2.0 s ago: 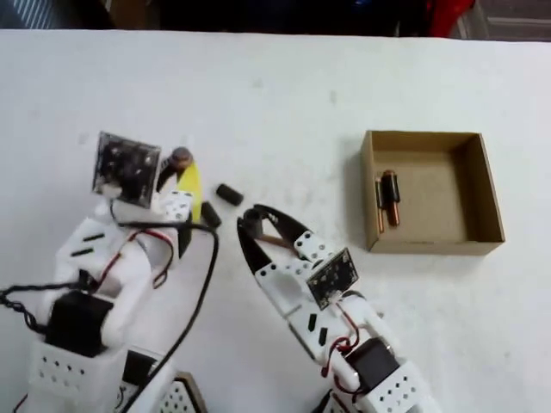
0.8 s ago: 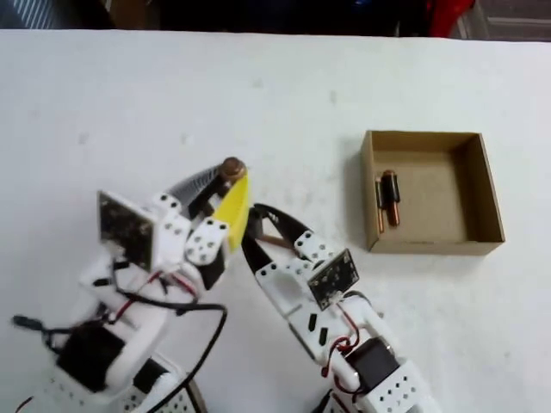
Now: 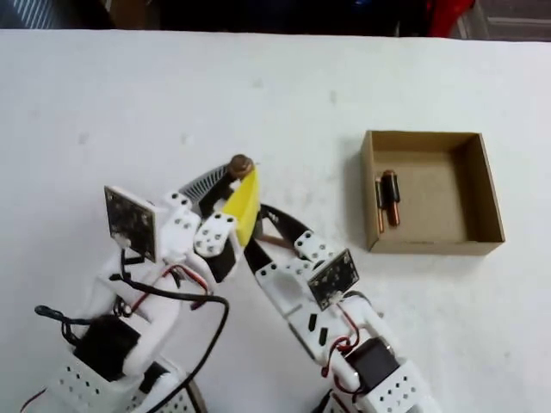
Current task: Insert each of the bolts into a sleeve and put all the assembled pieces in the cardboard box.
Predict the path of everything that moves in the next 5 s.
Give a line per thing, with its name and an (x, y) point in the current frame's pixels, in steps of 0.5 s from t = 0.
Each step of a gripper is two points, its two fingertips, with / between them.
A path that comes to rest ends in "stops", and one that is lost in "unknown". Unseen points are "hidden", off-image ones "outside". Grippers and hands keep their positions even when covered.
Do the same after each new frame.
copper-colored bolt: (242, 175) (244, 186) (247, 196) (249, 203) (249, 207) (250, 214) (261, 217) (275, 222) (316, 219) (371, 201) (402, 176)
black sleeve: (254, 223) (254, 223) hidden hidden hidden (252, 222) (262, 221) (275, 226) (316, 221) (371, 199) (396, 170)
left gripper: (232, 165)/(256, 169) (234, 177)/(257, 181) (238, 188)/(260, 193) (241, 195)/(262, 200) (239, 191)/(269, 199) (238, 187)/(273, 198) (189, 170)/(225, 174) (145, 185)/(164, 184) (138, 218)/(146, 217) (140, 240)/(149, 238) (146, 247)/(156, 244)
right gripper: (242, 219)/(257, 205) (242, 220)/(258, 205) (242, 220)/(258, 205) (242, 220)/(258, 206) (242, 220)/(258, 206) (241, 220)/(258, 206) (249, 216)/(267, 202) (263, 220)/(282, 208) (304, 214)/(325, 205) (359, 191)/(382, 188) (392, 166)/(413, 167)

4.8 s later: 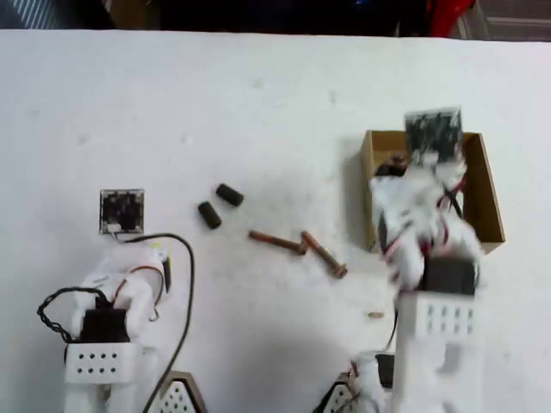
copper-colored bolt: (396, 176) (412, 175) (409, 184) (406, 194) (405, 198) stops
black sleeve: (396, 170) hidden hidden (405, 188) (405, 189) hidden hidden (405, 189) stops
left gripper: (146, 247)/(156, 244) (146, 247)/(157, 244) (147, 248)/(157, 245) (147, 248)/(157, 246) (147, 249)/(158, 246) (147, 249)/(158, 246) (147, 249)/(158, 246) (140, 249)/(150, 247) (119, 254)/(129, 251) (101, 259)/(111, 256) (96, 262)/(106, 258)
right gripper: (384, 167)/(406, 167) (403, 163)/(422, 166) (400, 173)/(419, 176) (397, 183)/(415, 187) (394, 185)/(417, 190) (393, 167)/(420, 171) (380, 142)/(408, 143) (336, 147)/(365, 140) (272, 179)/(297, 165) (225, 208)/(248, 191) (209, 219)/(230, 201)

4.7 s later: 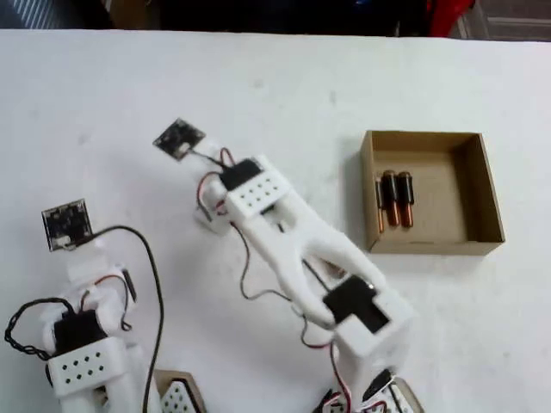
black sleeve: hidden hidden hidden hidden hidden hidden hidden hidden hidden (334, 195) (334, 208)
left gripper: (96, 262)/(106, 258) (96, 262)/(106, 258) (96, 262)/(106, 258) (96, 262)/(106, 258) (95, 261)/(105, 257) (94, 260)/(105, 256) (94, 259)/(104, 256) (100, 259)/(110, 257) (123, 261)/(134, 261) (127, 261)/(138, 263) (141, 263)/(150, 268)
right gripper: (213, 218)/(234, 199) (206, 220)/(227, 203) (200, 223)/(220, 206) (201, 220)/(217, 209) (208, 212)/(224, 200) (224, 191)/(240, 181) (239, 171)/(257, 161) (289, 167)/(309, 159) (313, 185)/(334, 176) (325, 198)/(346, 190) (322, 214)/(343, 205)

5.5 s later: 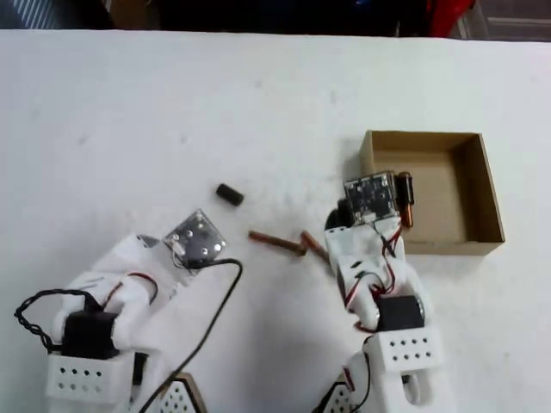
black sleeve: (345, 208) (347, 211) (348, 213) (381, 209) (405, 206) (405, 206) (409, 208) (411, 208) (408, 207) (393, 206) (333, 211)
copper-colored bolt: (277, 243) (277, 243) (277, 243) (277, 243) (277, 243) (277, 243) (277, 243) hidden hidden hidden (184, 228)
left gripper: (156, 264)/(164, 273) (164, 251)/(173, 264) (196, 236)/(205, 256) (241, 222)/(245, 249) (265, 223)/(265, 255) (280, 225)/(277, 258) (286, 230)/(281, 259) (287, 233)/(283, 252) (274, 229)/(279, 242) (228, 208)/(238, 218) (183, 212)/(196, 220)
right gripper: (332, 212)/(354, 205) (334, 213)/(356, 207) (335, 215)/(358, 209) (366, 208)/(390, 207) (392, 206)/(415, 206) (392, 206)/(416, 206) (396, 206)/(419, 207) (398, 206)/(422, 208) (395, 206)/(418, 207) (380, 206)/(403, 205) (320, 211)/(341, 204)

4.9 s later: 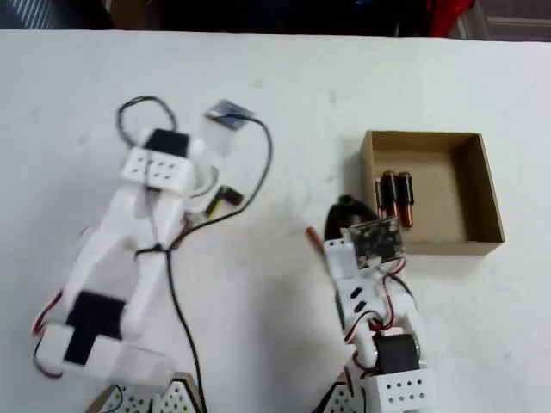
black sleeve: (346, 206) (279, 231) (263, 238) (259, 219) (262, 218) (262, 219) (262, 220) stops
copper-colored bolt: (190, 225) (158, 239) (158, 236) hidden (210, 154) (231, 159) (240, 166) (243, 173) (247, 180) (250, 189) (254, 199)
left gripper: (189, 209)/(202, 218) (156, 222)/(170, 230) (153, 218)/(169, 223) (182, 163)/(200, 168) (202, 153)/(220, 157) (224, 159)/(243, 161) (233, 166)/(253, 168) (236, 173)/(255, 175) (239, 180)/(258, 182) (243, 189)/(261, 192) (246, 199)/(264, 202)
right gripper: (333, 206)/(356, 200) (267, 230)/(285, 217) (251, 239)/(269, 225) (245, 220)/(265, 206) (249, 217)/(269, 204) (249, 217)/(269, 205) (250, 218)/(269, 205) (251, 220)/(270, 206) stops

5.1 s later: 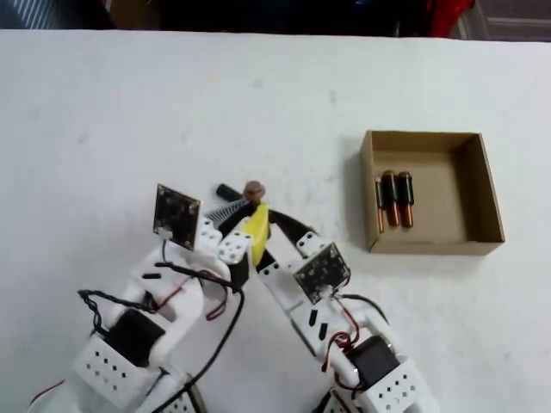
black sleeve: (263, 224) (263, 225) (265, 224) (267, 223) (270, 222) (275, 224) (313, 220) (376, 206) (410, 173) hidden (421, 194)
copper-colored bolt: (255, 200) (256, 207) (264, 217) (268, 220) (270, 220) (275, 222) (313, 218) (377, 204) (409, 179) (429, 184) (423, 198)
left gripper: (246, 200)/(264, 204) (246, 198)/(268, 202) (244, 198)/(287, 210) (212, 179)/(265, 190) (173, 155)/(232, 161) (127, 187)/(178, 181) (125, 219)/(133, 217) (136, 244)/(146, 242) (145, 262)/(156, 262) (154, 275)/(164, 277) (155, 277)/(166, 279)
right gripper: (251, 224)/(269, 210) (251, 224)/(269, 209) (253, 220)/(273, 206) (255, 218)/(276, 205) (257, 217)/(278, 204) (262, 219)/(283, 206) (301, 217)/(324, 207) (362, 199)/(387, 196) (398, 170)/(421, 170) (421, 173)/(440, 177) (415, 186)/(433, 191)

